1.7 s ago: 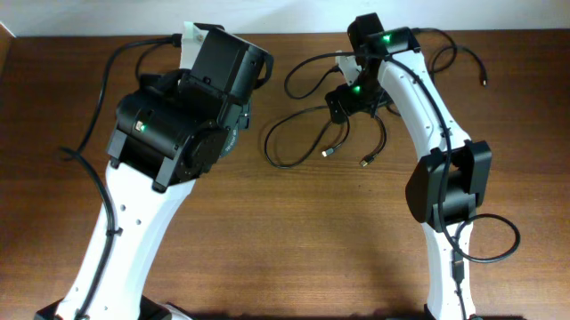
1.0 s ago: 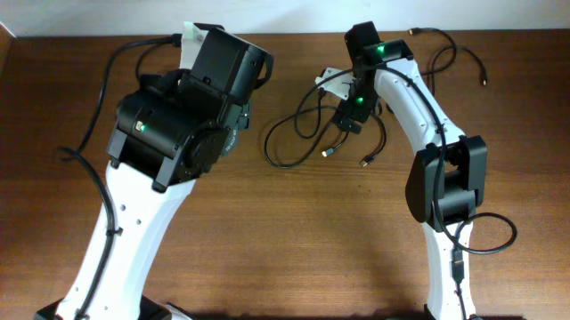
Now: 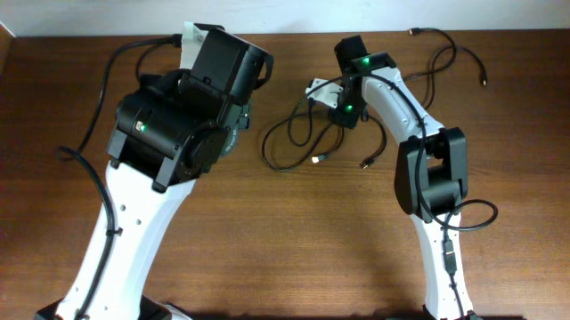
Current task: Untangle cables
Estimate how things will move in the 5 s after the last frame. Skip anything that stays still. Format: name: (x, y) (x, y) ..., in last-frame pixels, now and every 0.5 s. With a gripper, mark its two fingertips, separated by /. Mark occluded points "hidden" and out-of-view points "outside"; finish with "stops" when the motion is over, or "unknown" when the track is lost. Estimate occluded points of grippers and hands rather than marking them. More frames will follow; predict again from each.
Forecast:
black cable with gold plugs: (330, 132) (331, 134) (333, 136) (335, 138) (335, 139) (331, 140) (343, 146) (350, 144) (426, 100) (476, 92) (483, 98)
robot's left gripper: (160, 91)/(223, 95) (159, 93)/(223, 97) (159, 92)/(223, 96) (160, 90)/(224, 93) (160, 90)/(224, 93) (160, 90)/(224, 93) (160, 90)/(224, 93) (163, 90)/(226, 94) (173, 83)/(234, 89) (174, 78)/(235, 86) (174, 78)/(235, 86)
robot's right gripper: (335, 121)/(337, 115) (330, 135)/(342, 105) (330, 140)/(341, 110) (354, 140)/(367, 108) (349, 141)/(360, 108) (341, 134)/(343, 128) (342, 130)/(343, 129) (359, 122)/(359, 121) (467, 72)/(467, 71) (565, 109)/(566, 109) (568, 109)/(568, 109)

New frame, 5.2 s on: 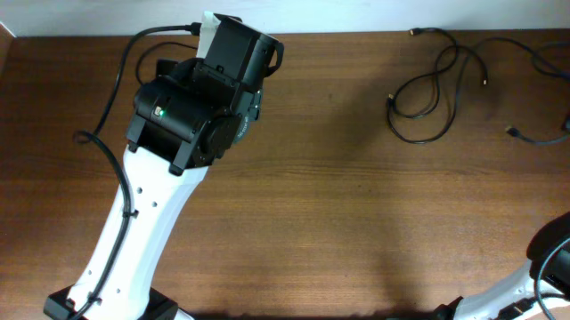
black cable with gold plugs: (485, 100) (494, 110) (492, 119) (490, 121) (490, 121) (490, 121) (490, 121) (490, 121) (497, 118) (519, 130) (539, 149)
robot's right gripper: outside outside (548, 158)/outside (478, 85)/(528, 92) (414, 135)/(456, 134) (373, 151)/(410, 138) (396, 146)/(423, 119) (400, 139)/(401, 138) (408, 133)/(408, 133) (506, 107)/(507, 107) (500, 130)/(500, 130)

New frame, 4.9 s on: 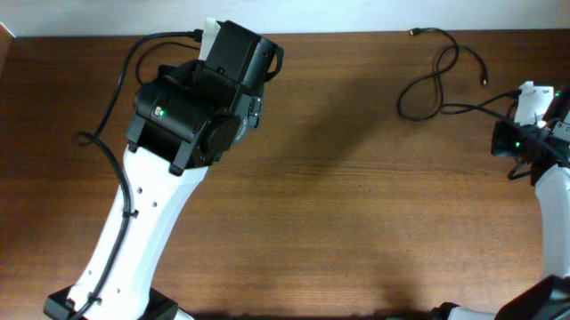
black cable with gold plugs: (541, 149) (529, 146) (520, 128) (528, 135) (547, 156) (536, 156) (494, 136) (485, 132) stops
robot's right gripper: (505, 129)/(505, 129) (475, 103)/(476, 103) (464, 54)/(464, 54) (521, 9)/(521, 10) (561, 11)/(561, 11) outside (524, 50)/outside (450, 111)/(496, 118) (444, 122)/(487, 124) (441, 129)/(482, 129) (486, 133)/(490, 134)

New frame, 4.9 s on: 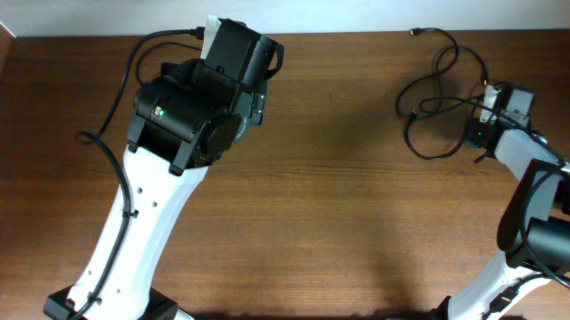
black cable with gold plugs: (485, 132) (490, 133) (494, 135) (507, 139) (515, 142) stops
robot's left gripper: (180, 82)/(240, 92) (180, 81)/(241, 90) (180, 81)/(241, 90) (180, 81)/(241, 90) (180, 80)/(241, 91) (181, 80)/(241, 90) (178, 76)/(239, 86) (118, 72)/(194, 72) (185, 40)/(235, 41) (183, 59)/(225, 57) (193, 73)/(231, 75)
robot's right gripper: (484, 132)/(484, 132) (453, 131)/(492, 135) (468, 134)/(468, 135) (511, 151)/(512, 151) (493, 144)/(532, 158) (462, 53)/(517, 51) (318, 62)/(356, 43) (291, 79)/(326, 57) (313, 84)/(352, 61) (351, 73)/(399, 50) (355, 86)/(401, 63)

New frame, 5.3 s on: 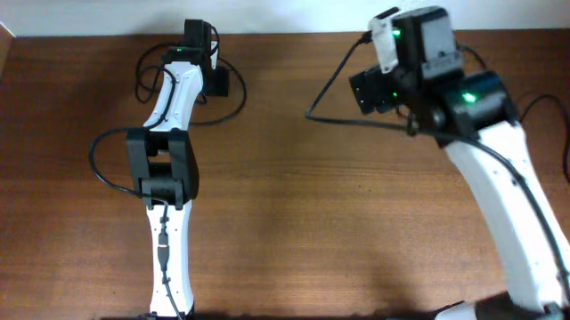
black cable with silver plugs: (191, 82) (199, 86) (228, 75) (246, 74) (250, 76) (251, 76) (245, 77) (237, 78) (252, 94) (264, 105) (264, 105)
robot's left gripper: (201, 88)/(224, 89) (237, 88)/(237, 88) (289, 48)/(289, 49) (354, 62)/(354, 62) (350, 56)/(388, 72) (345, 57)/(385, 75) (360, 24)/(401, 47) (297, 86)/(337, 102) (296, 117)/(336, 129) (280, 77)/(320, 82) (196, 71)/(236, 65)
robot's right gripper: (361, 81)/(410, 58) (404, 94)/(465, 73) (422, 95)/(484, 78) (423, 99)/(484, 82) (423, 101)/(485, 83) (423, 101)/(485, 83) (423, 101)/(485, 83) (419, 102)/(480, 85) (417, 103)/(478, 85) stops

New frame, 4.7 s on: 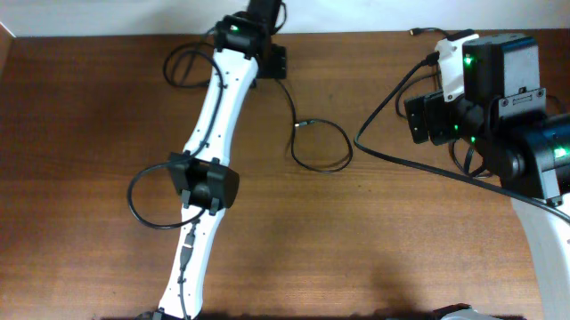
black cable with silver plugs: (264, 105) (264, 105) (264, 105) (264, 105) (264, 105) (266, 105) (296, 111) (335, 119) stops
robot's left gripper: (234, 69)/(275, 69) (179, 73)/(219, 64) (175, 64)/(212, 54) (169, 94)/(201, 79) (180, 92)/(213, 78) (197, 85)/(197, 85) (229, 80)/(229, 80) (344, 82)/(344, 82) (323, 99)/(323, 99) (318, 81)/(318, 81) (271, 49)/(271, 49)
robot's right gripper: (415, 105)/(475, 87) (413, 105)/(472, 87) (412, 105)/(471, 87) (411, 110)/(469, 91) (411, 112)/(469, 93) (412, 114)/(469, 95) (411, 112)/(469, 93) (412, 114)/(469, 95) (411, 114)/(469, 95) (412, 115)/(469, 96) (437, 94)/(499, 82)

